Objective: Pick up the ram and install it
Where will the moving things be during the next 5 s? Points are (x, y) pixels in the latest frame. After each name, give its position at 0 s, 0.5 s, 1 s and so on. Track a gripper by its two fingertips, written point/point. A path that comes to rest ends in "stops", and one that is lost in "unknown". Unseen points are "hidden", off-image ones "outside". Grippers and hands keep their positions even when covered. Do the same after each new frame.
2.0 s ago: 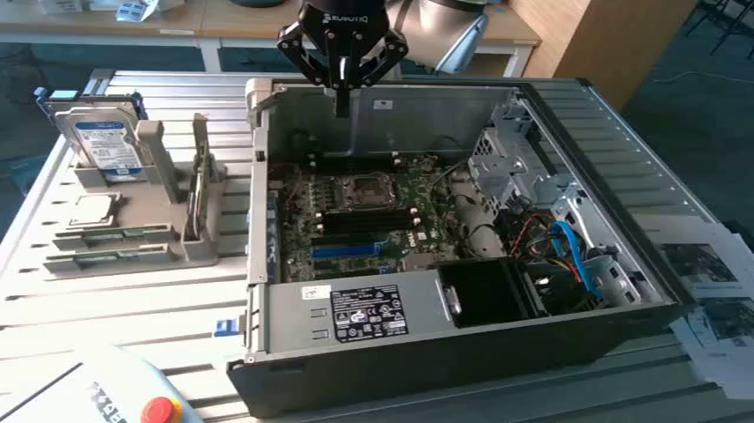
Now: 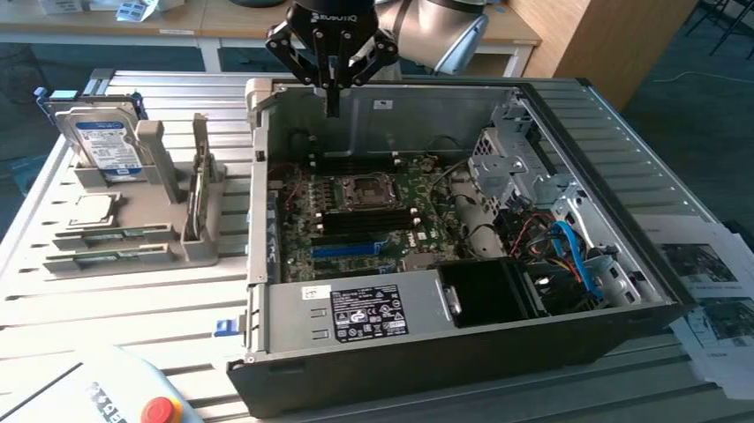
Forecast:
gripper: (334, 127)/(334, 127) (323, 126)/(323, 126) (312, 125)/(311, 125) (298, 124)/(298, 124) (284, 123)/(284, 123) (271, 122)/(271, 122) (257, 121)/(257, 121) (242, 119)/(242, 119) (228, 118)/(228, 118) (215, 117)/(215, 117) (201, 115)/(201, 115)

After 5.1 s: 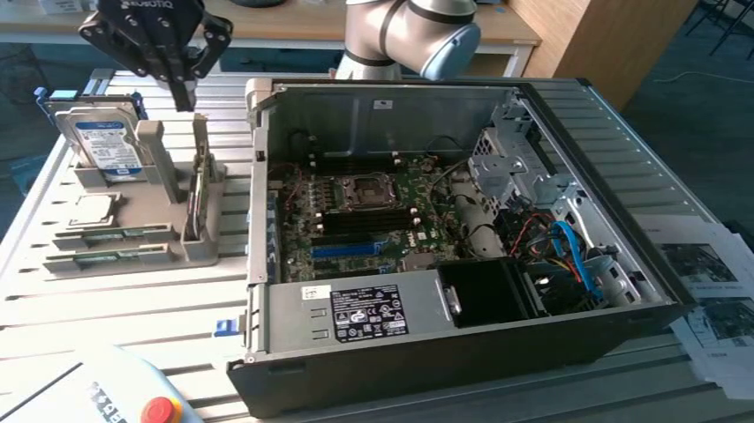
gripper: (198, 115)/(198, 115) (184, 113)/(184, 113) (169, 112)/(169, 112) (153, 110)/(153, 110) (137, 108)/(137, 108) (121, 106)/(121, 106) (107, 105)/(107, 105) (94, 103)/(94, 103) (83, 102)/(83, 102) stops

